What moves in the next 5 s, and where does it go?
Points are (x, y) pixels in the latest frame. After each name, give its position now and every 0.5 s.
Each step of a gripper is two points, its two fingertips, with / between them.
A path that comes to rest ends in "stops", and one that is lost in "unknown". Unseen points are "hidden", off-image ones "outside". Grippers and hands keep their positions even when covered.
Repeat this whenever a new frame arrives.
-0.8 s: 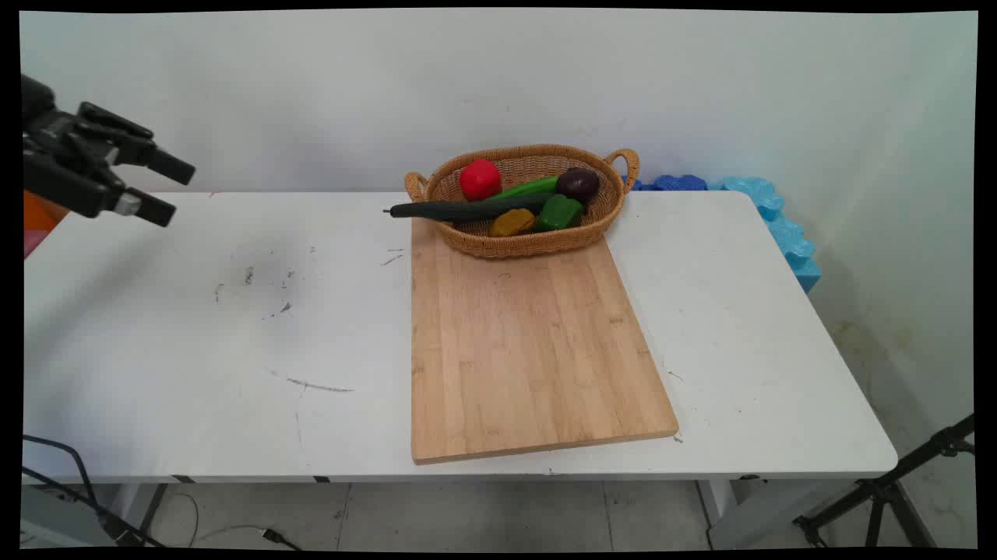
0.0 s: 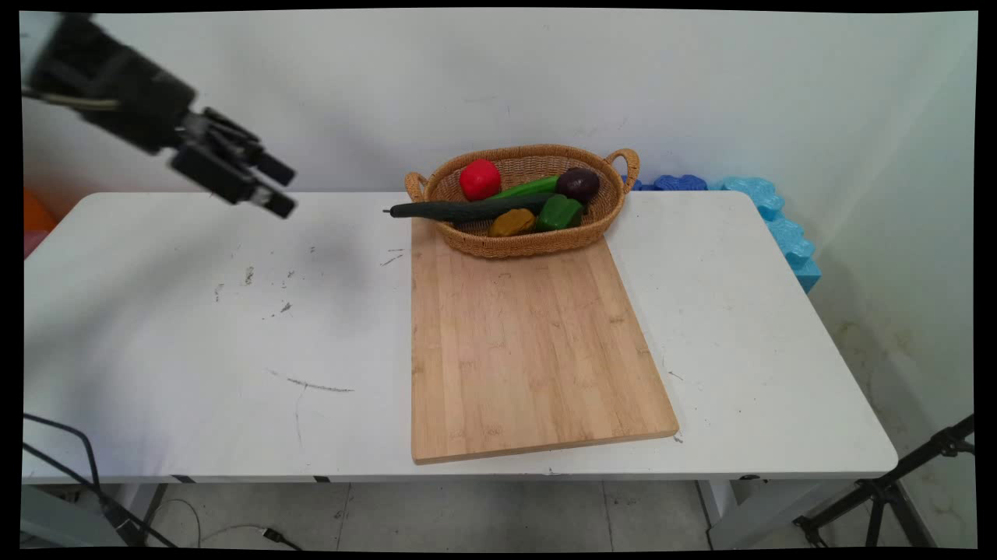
dark green cucumber: (480, 207) (480, 207) (480, 207) (480, 207) (480, 207) (480, 207) (485, 191) (492, 171) (496, 174) (496, 211) (499, 251)
black robot gripper: (291, 177)/(290, 210) (403, 177)/(398, 185) (460, 170)/(455, 176) (471, 183)/(467, 193) (482, 196)/(479, 210) (484, 205)/(482, 223) (490, 191)/(488, 208) (496, 172)/(495, 186) (500, 176)/(498, 189) (499, 215)/(496, 230) (500, 258)/(497, 273)

